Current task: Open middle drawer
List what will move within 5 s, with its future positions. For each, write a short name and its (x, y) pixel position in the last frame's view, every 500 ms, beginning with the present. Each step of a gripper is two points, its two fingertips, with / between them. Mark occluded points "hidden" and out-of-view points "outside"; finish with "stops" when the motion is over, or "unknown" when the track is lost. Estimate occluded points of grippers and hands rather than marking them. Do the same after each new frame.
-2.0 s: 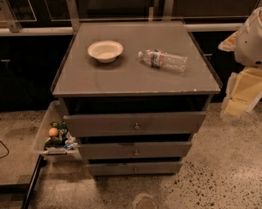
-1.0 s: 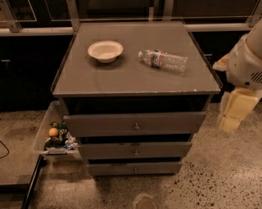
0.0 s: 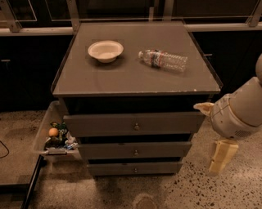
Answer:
robot gripper: (194, 107)/(213, 173) (193, 108)/(211, 173) (185, 115)/(200, 175) (179, 123)/(190, 176) (177, 127)/(187, 177) (176, 131)/(185, 178) (172, 138)/(180, 182) (166, 141)/(175, 182) (161, 139)/(169, 179) (159, 135)/(166, 173) (162, 135)/(166, 172)

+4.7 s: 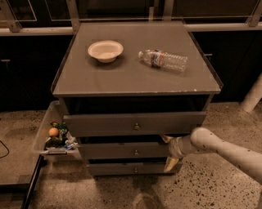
gray wooden drawer with knob: (135, 147) (135, 147) (135, 148) (135, 149) (135, 150) (135, 151) (135, 151) (135, 154) (135, 157) stops
robot gripper: (160, 135)/(165, 171) (163, 135)/(167, 172) (163, 138)/(165, 167) (161, 141)/(162, 158) (160, 144)/(161, 157) (160, 145)/(161, 158) (160, 146)/(161, 158) (164, 150)/(166, 167) (168, 156)/(169, 171) (170, 160)/(171, 174) (170, 160)/(171, 174)

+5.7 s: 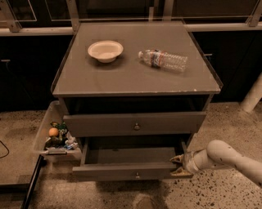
gray wooden drawer with knob: (135, 159) (135, 160) (135, 161) (135, 164) (135, 167) (135, 167) (135, 167) (135, 168) (135, 169) (135, 171) (135, 173)
robot gripper: (170, 160)/(171, 174) (171, 158)/(178, 187) (171, 162)/(178, 190) (172, 169)/(176, 189) (173, 175)/(175, 191) (173, 174)/(175, 190) (173, 174)/(175, 190) (175, 175)/(181, 199) (178, 176)/(186, 207) (178, 180)/(187, 207) (178, 185)/(189, 207)

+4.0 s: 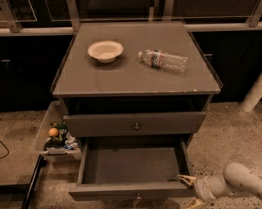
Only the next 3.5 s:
gray wooden drawer with knob: (135, 169) (135, 171) (135, 173) stops
robot gripper: (178, 176)/(186, 207) (178, 180)/(187, 207) (178, 185)/(189, 207) (179, 183)/(192, 207) (178, 174)/(196, 207) (179, 166)/(199, 207) (187, 154)/(207, 202) (195, 142)/(215, 198)

